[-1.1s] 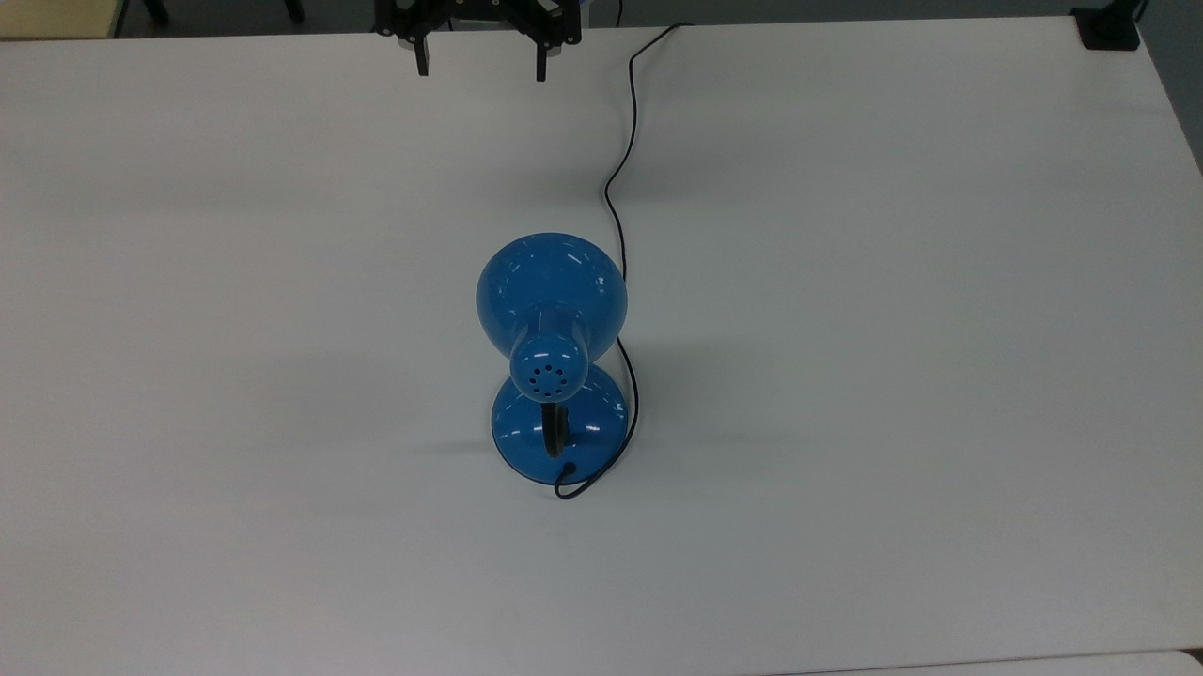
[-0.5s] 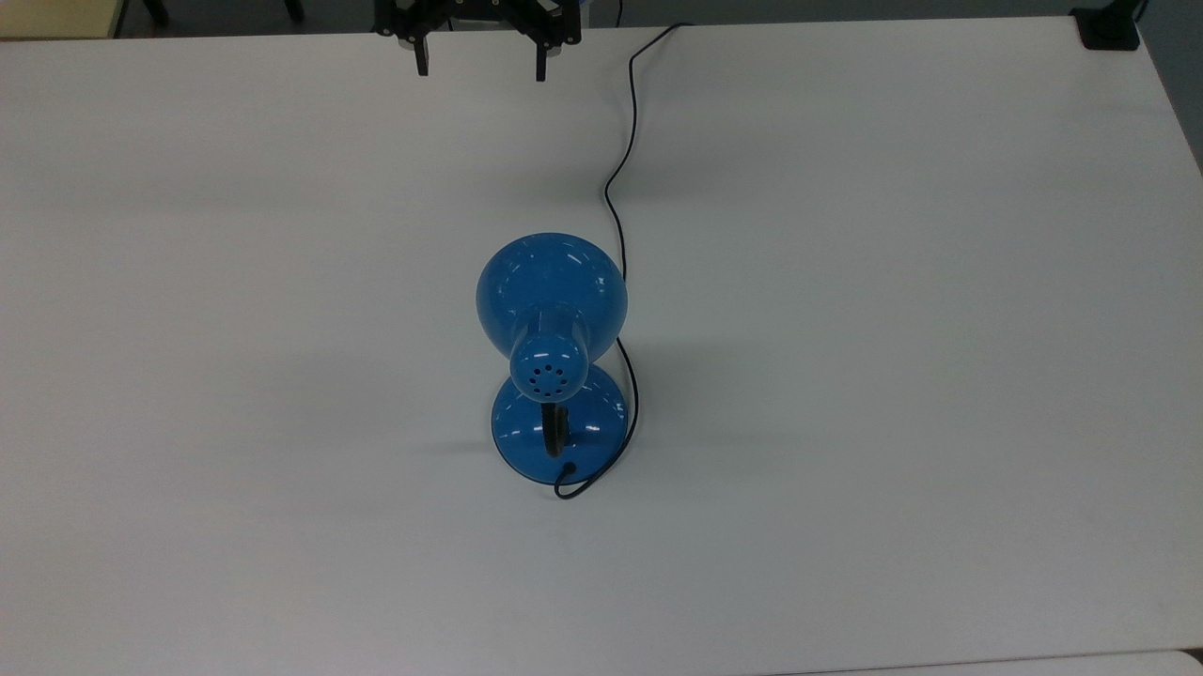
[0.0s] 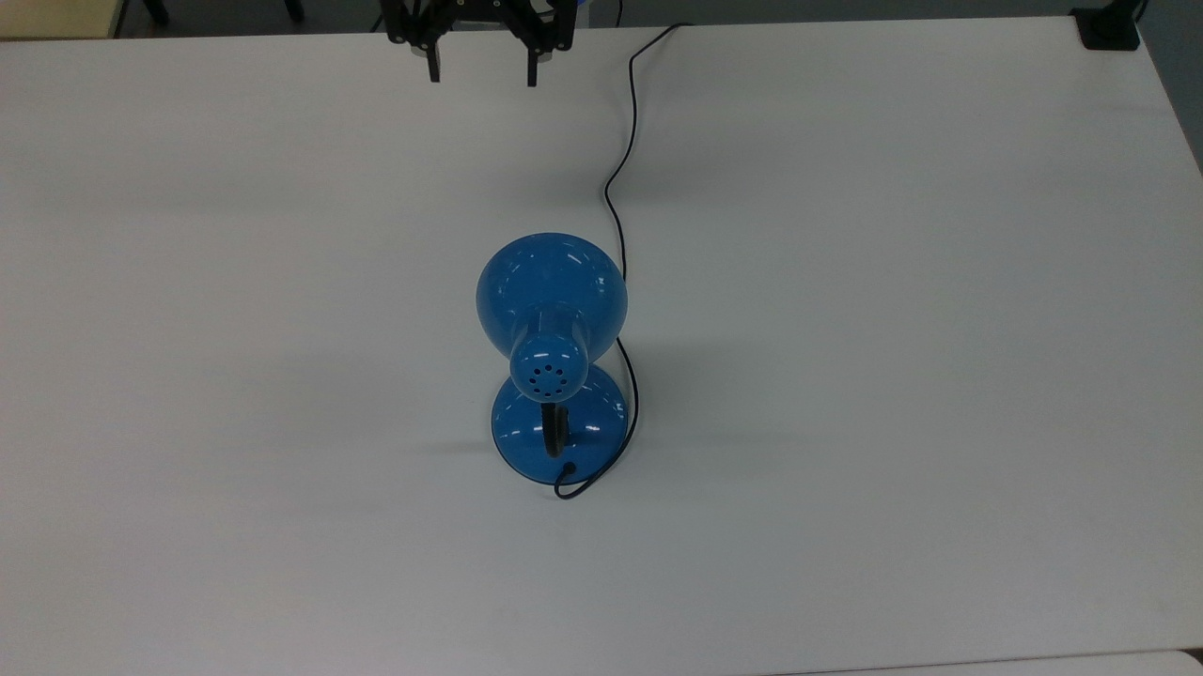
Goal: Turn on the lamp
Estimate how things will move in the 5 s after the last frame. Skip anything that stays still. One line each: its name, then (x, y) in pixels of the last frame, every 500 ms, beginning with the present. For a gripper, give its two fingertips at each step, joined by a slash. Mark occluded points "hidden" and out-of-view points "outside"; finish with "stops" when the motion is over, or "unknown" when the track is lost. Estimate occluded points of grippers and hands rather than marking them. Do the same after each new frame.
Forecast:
black two-finger robot gripper: (434, 81)/(532, 84) (474, 90)/(494, 91) (484, 119)/(493, 119) (494, 193)/(503, 193) (510, 284)/(519, 284) (527, 342)/(537, 342) (545, 373)/(554, 373) (554, 384)/(562, 384) (554, 387)/(562, 387) (549, 366)/(557, 366) (530, 254)/(537, 254)

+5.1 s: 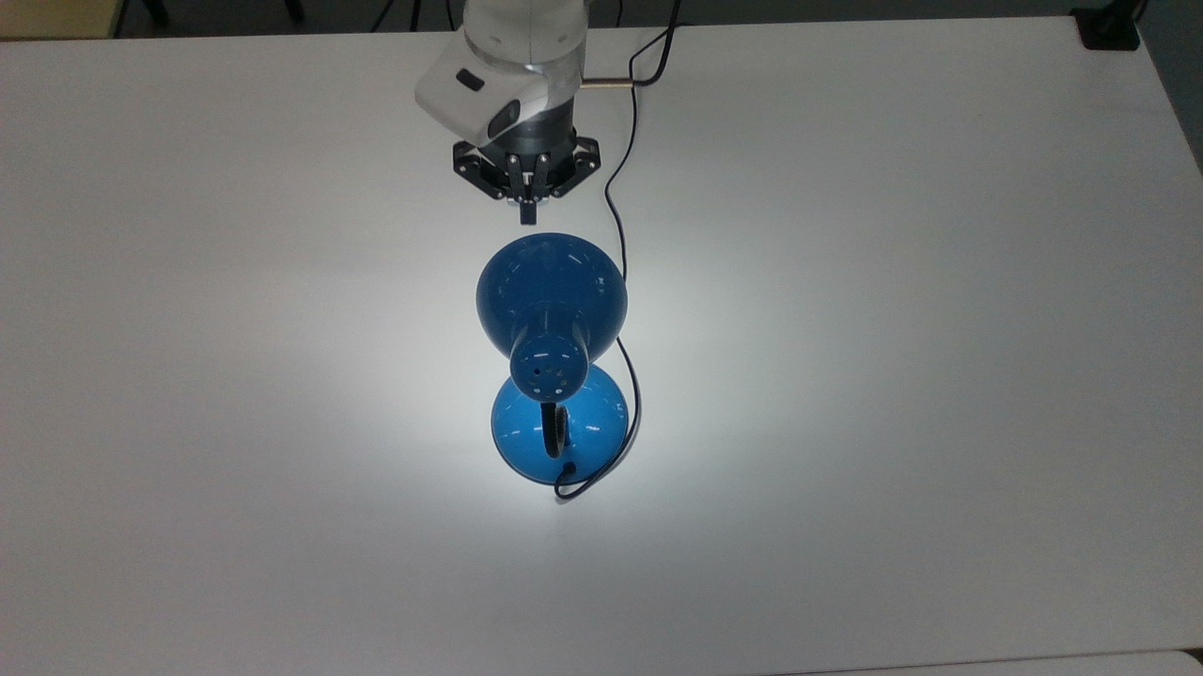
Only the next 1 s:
black two-finger robot gripper: (524, 223)/(532, 223) (482, 124)/(518, 125) (444, 94)/(539, 98)

